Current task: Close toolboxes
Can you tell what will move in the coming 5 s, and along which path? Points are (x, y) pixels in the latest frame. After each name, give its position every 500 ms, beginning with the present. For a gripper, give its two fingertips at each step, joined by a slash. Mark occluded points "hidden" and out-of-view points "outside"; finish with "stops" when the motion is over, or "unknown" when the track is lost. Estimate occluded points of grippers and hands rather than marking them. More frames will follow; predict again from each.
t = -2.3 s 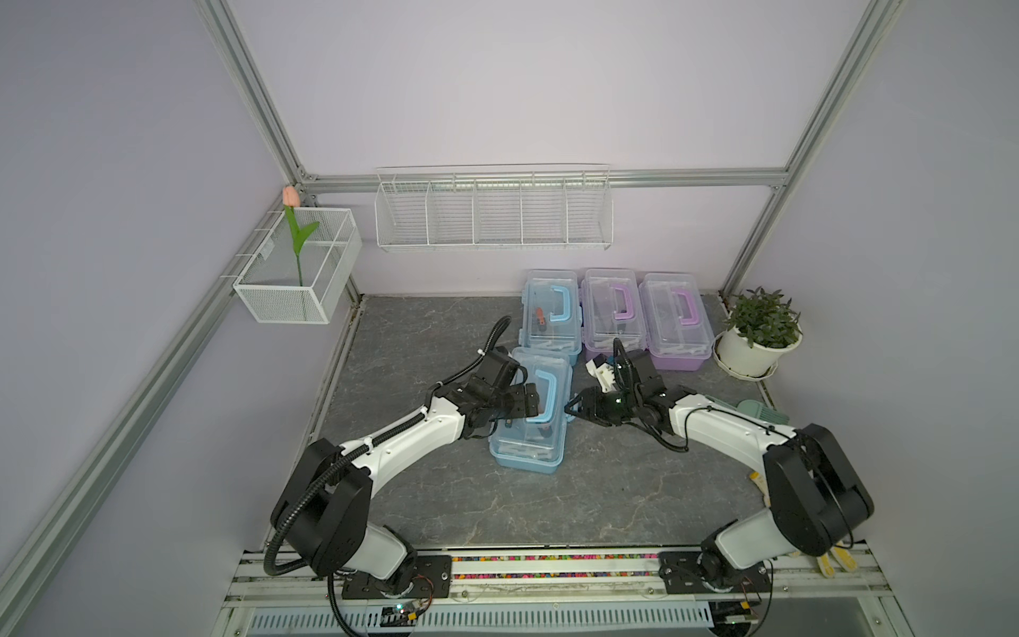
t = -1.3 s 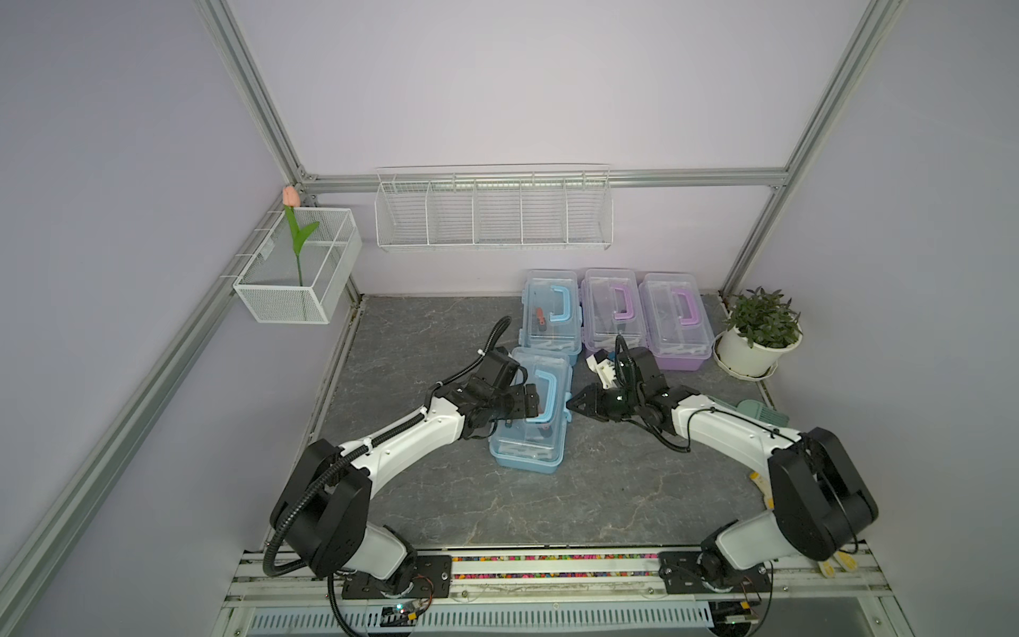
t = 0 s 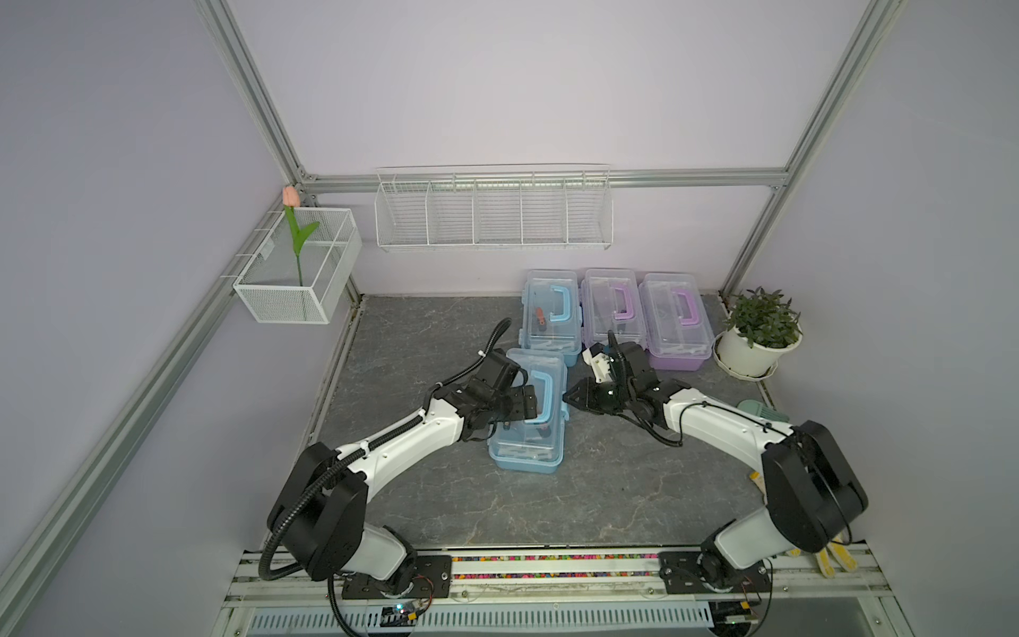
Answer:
robot's right gripper: (562, 399)/(568, 401) (561, 399)/(567, 401) (556, 396)/(561, 397) (555, 410)/(561, 411) (557, 410)/(563, 411) (561, 413)/(568, 414) (562, 415)/(567, 416) (575, 419)/(579, 420) stops

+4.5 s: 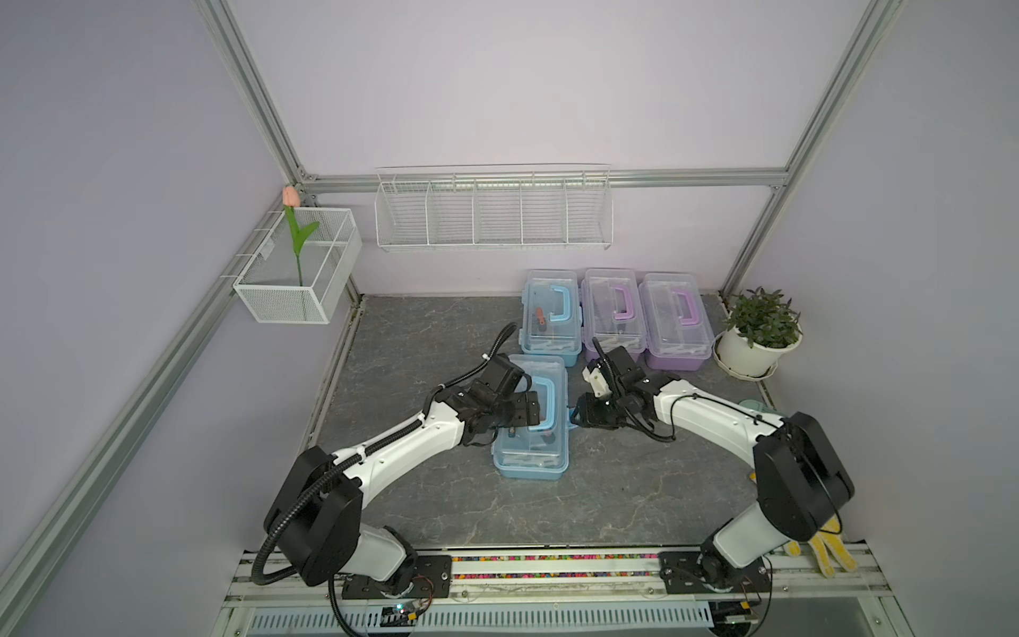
robot's right gripper: (572, 420)/(587, 422) (576, 418)/(582, 419) (579, 415)/(591, 416) (574, 419)/(582, 419) (583, 415)/(587, 416) (568, 411)/(580, 412) (566, 408)/(574, 409) (567, 408)/(573, 410) (566, 407)/(572, 409) (561, 417)/(567, 418) (584, 403)/(591, 404)

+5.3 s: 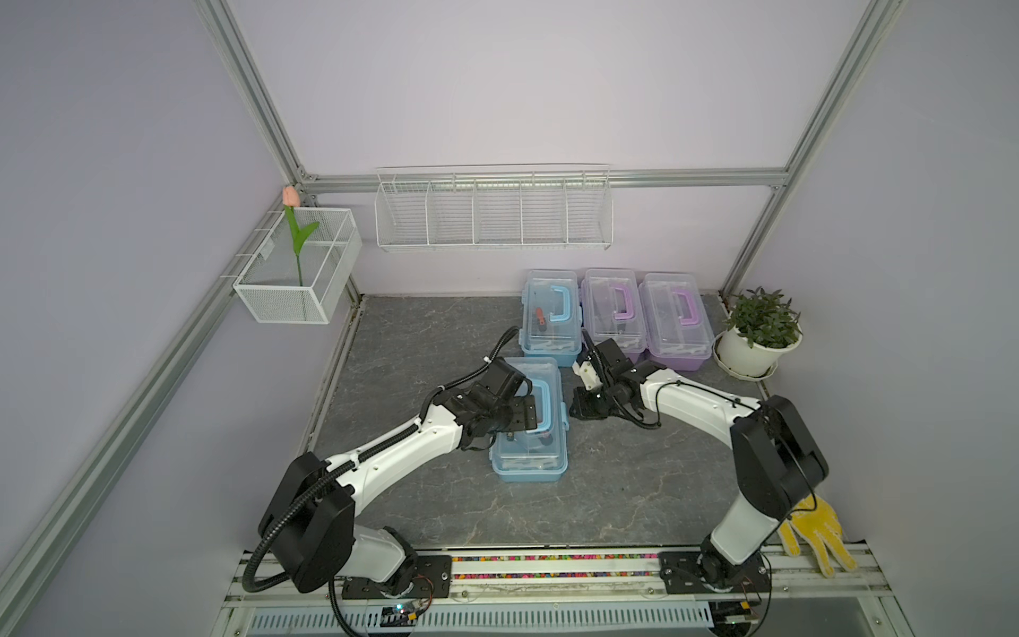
blue toolbox with clear lid: (529, 419) (523, 416) (517, 415) (516, 414) (487, 410) (473, 362) (485, 329) (490, 320) stops
robot's left gripper: (498, 417)/(534, 413) (492, 413)/(527, 409) (487, 411)/(521, 406) (486, 410)/(519, 406) (459, 408)/(491, 403) (442, 355)/(471, 353) (463, 317)/(490, 315) (469, 309)/(495, 309) (456, 313)/(493, 315) (379, 395)/(420, 385) (381, 381)/(420, 372)
robot's right gripper: (571, 413)/(577, 413) (558, 414)/(564, 414) (550, 410)/(555, 411) (555, 409)/(564, 410) (591, 399)/(602, 400) (599, 406)/(617, 406) (610, 418)/(629, 417) (612, 418)/(632, 418) (627, 394)/(657, 395) (664, 383)/(699, 385) (665, 376)/(700, 377)

